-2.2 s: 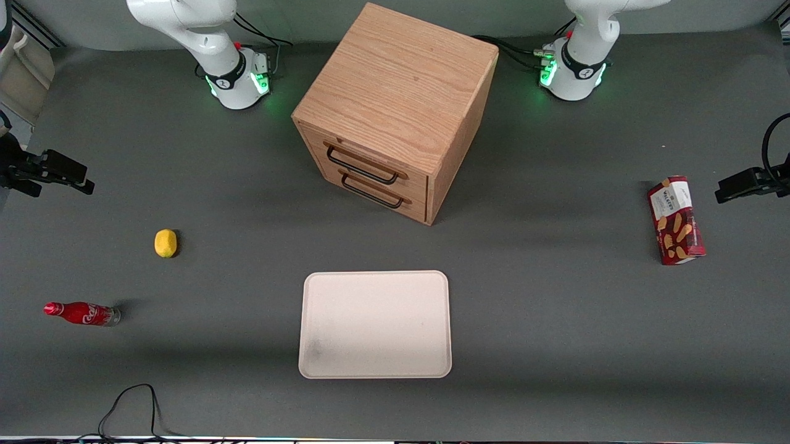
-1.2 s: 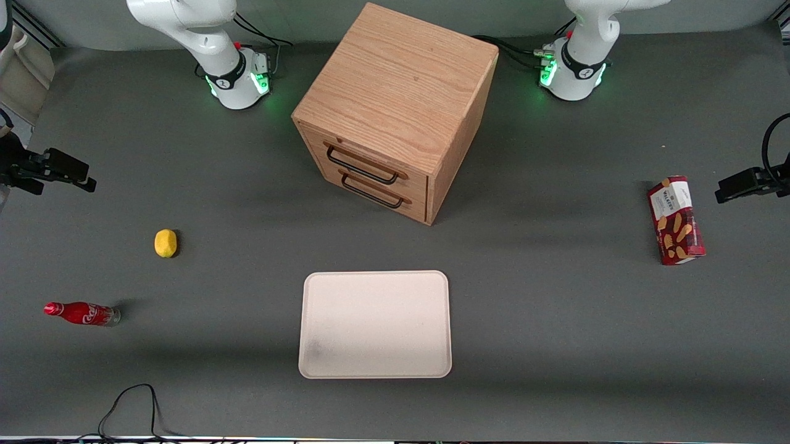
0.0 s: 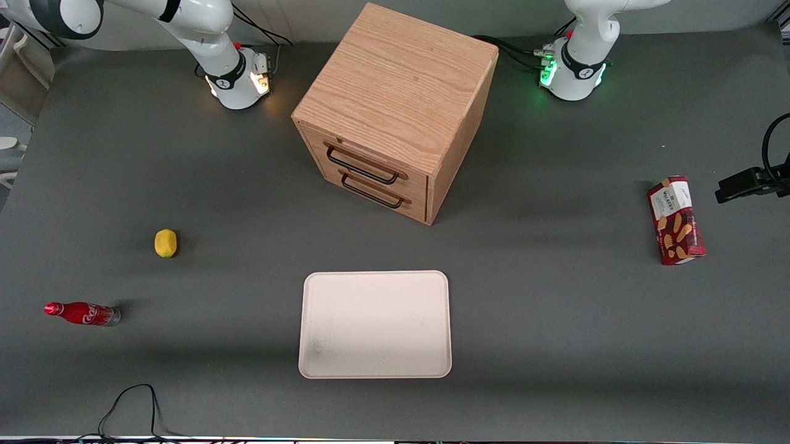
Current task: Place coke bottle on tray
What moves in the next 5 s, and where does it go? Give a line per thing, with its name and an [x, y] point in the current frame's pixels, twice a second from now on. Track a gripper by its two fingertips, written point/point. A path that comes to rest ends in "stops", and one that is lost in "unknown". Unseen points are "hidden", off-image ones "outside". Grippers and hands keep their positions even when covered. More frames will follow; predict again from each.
red coke bottle: [85, 313] [85, 313] [85, 313] [85, 313] [85, 313] [85, 313] [85, 313] [85, 313] [86, 312] [85, 310] [65, 298]
gripper: outside outside outside outside/[38, 304] [14, 316]/[55, 307] [30, 321]/[70, 311] [38, 320]/[76, 310] [41, 320]/[74, 311] [55, 318]/[67, 314] [57, 313]/[69, 310] [30, 303]/[44, 299]

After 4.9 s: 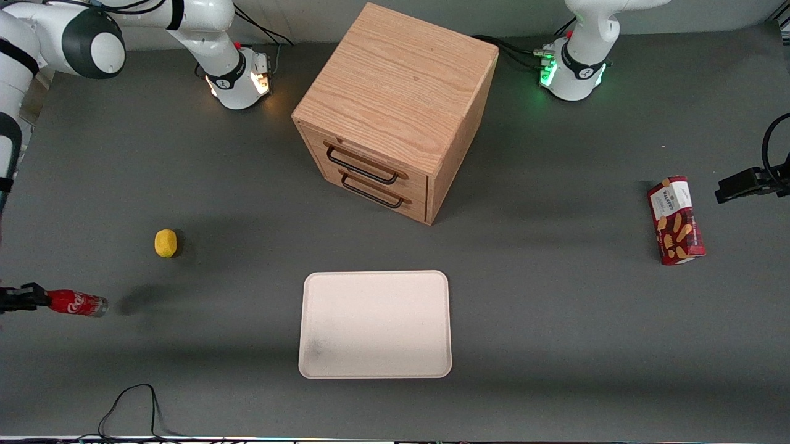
red coke bottle: [72, 302] [28, 273] [24, 255] [101, 253] [221, 257] [284, 272] [301, 303] [311, 328] stops
gripper: [38, 306]/[51, 302] outside outside [53, 249]/[70, 245] [198, 245]/[214, 244] [258, 254]/[273, 255] [279, 297]/[292, 297] [293, 326]/[305, 325] stops

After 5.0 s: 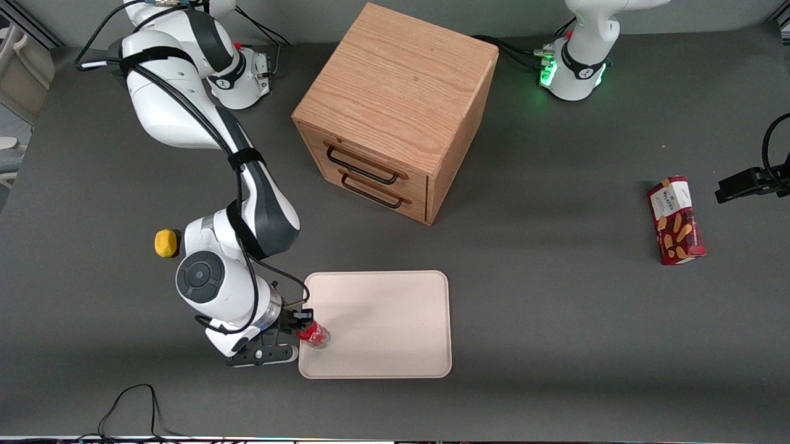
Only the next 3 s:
gripper: [292, 330]/[304, 329] [278, 332]/[312, 328] [260, 314]/[300, 313] [203, 233]/[250, 239] [96, 169]/[145, 173] [50, 174]/[97, 177] [44, 191]/[88, 194]

